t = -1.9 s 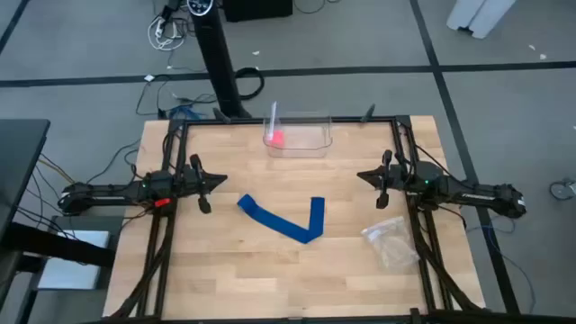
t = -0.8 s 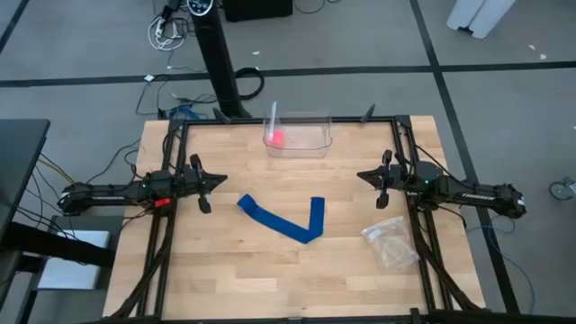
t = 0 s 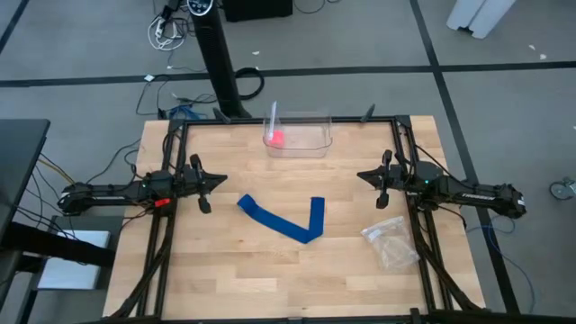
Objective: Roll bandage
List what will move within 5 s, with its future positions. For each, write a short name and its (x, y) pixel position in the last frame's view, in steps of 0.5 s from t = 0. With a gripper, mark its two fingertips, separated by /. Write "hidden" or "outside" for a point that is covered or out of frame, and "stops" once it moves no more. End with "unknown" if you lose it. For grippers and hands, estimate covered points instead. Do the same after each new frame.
robot's right gripper: (357, 174)/(357, 174) (363, 166)/(363, 166) (357, 176)/(357, 175) (341, 189)/(341, 187) (326, 196)/(327, 194) (319, 200)/(320, 197) (317, 199)/(317, 199) (316, 213)/(316, 213) (325, 244)/(325, 244) (337, 258)/(337, 256) (340, 267)/(339, 260)

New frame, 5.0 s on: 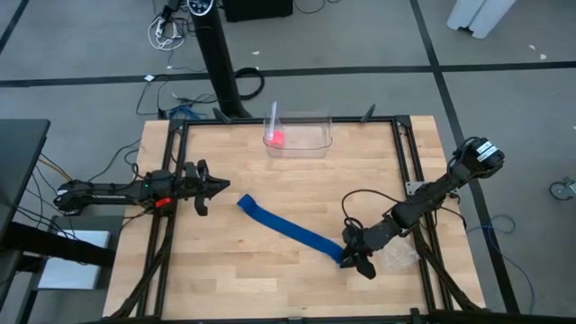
robot's right gripper: (340, 267)/(339, 260) (342, 250)/(342, 250) (345, 248)/(345, 248) (342, 250)/(342, 248) (343, 251)/(344, 246) (340, 255)/(340, 250) (339, 254)/(339, 254) (343, 260)/(343, 260) stops

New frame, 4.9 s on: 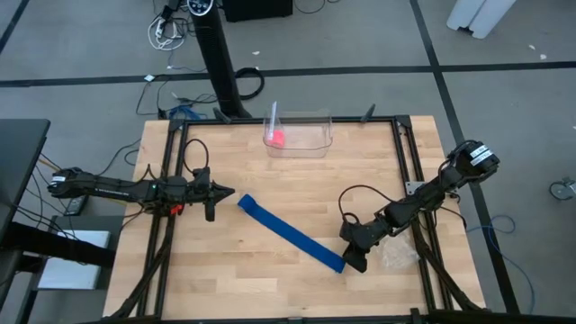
robot's left gripper: (235, 192)/(235, 193) (235, 192)/(235, 193) (235, 197)/(235, 198) (234, 216)/(235, 218) (241, 219)/(242, 219) (245, 214)/(245, 215) (247, 221)/(249, 223) (239, 219)/(243, 221) (242, 214)/(243, 214) (243, 208)/(244, 208) (245, 210)/(247, 212)
robot's right gripper: (342, 261)/(343, 256) (342, 260)/(343, 256) (340, 257)/(340, 253) (339, 256)/(339, 252) (337, 254)/(338, 249) (337, 253)/(337, 248) (336, 252)/(337, 248) (336, 252)/(337, 248) (334, 249)/(334, 244) stops

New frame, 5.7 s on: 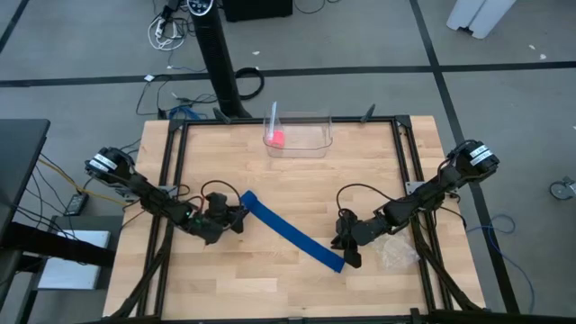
blue bandage: (291, 233) (290, 232) (289, 230) (290, 223) (291, 216) (288, 203) (284, 188) (282, 185) stops
robot's left gripper: (244, 207)/(250, 210) (245, 202)/(250, 204) (244, 195)/(249, 197) (258, 190)/(258, 191) (269, 181)/(270, 182) (272, 170)/(273, 171) (273, 162)/(273, 163) stops
robot's right gripper: (331, 247)/(331, 243) (330, 246)/(330, 242) (329, 248)/(329, 243) (326, 250)/(325, 245) (324, 250)/(323, 244) (324, 249)/(323, 243) (318, 242)/(317, 236) (304, 222)/(306, 217) (297, 216)/(299, 212) (295, 212)/(297, 208) (294, 210)/(296, 206)

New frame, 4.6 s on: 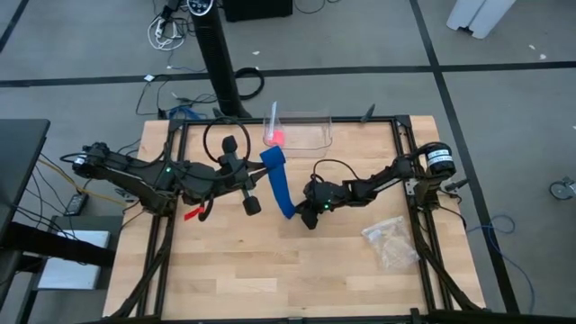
blue bandage: (280, 183) (280, 182) (280, 182) (280, 182) (279, 183) (274, 188) (276, 194) stops
robot's left gripper: (274, 164)/(274, 165) (274, 164)/(274, 165) (274, 164)/(274, 165) (274, 164)/(274, 165) (273, 163)/(274, 165) (271, 163)/(271, 165) (267, 164)/(268, 165) (263, 159)/(264, 160) (265, 160)/(266, 161) (265, 160)/(266, 161) (263, 164)/(264, 165)
robot's right gripper: (295, 211)/(297, 207) (295, 211)/(297, 207) (296, 211)/(298, 207) (296, 211)/(298, 208) (293, 211)/(294, 208) (291, 218)/(291, 218) (295, 233)/(295, 233) (300, 242)/(300, 239) (290, 239)/(290, 233) (287, 239)/(288, 232) (281, 244)/(281, 238)

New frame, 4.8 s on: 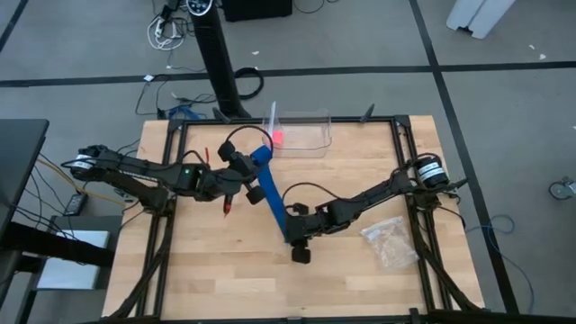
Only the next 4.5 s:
blue bandage: (273, 195) (273, 198) (273, 199) (273, 198) (273, 200) (273, 199) (272, 197) (267, 188) (257, 170) (248, 152)
robot's left gripper: (263, 161)/(264, 162) (263, 169)/(264, 170) (263, 172)/(263, 173) (263, 173)/(263, 174) (259, 172)/(259, 173) (249, 164)/(250, 165) (238, 162)/(239, 163) (225, 153)/(225, 154) (225, 136)/(226, 137) (226, 121)/(227, 122)
robot's right gripper: (287, 241)/(287, 235) (286, 241)/(286, 235) (287, 242)/(288, 236) (289, 238)/(289, 236) (291, 243)/(291, 243) (296, 245)/(296, 244) (301, 240)/(301, 240) (310, 234)/(310, 234) (304, 232)/(306, 228) (297, 237)/(299, 229)

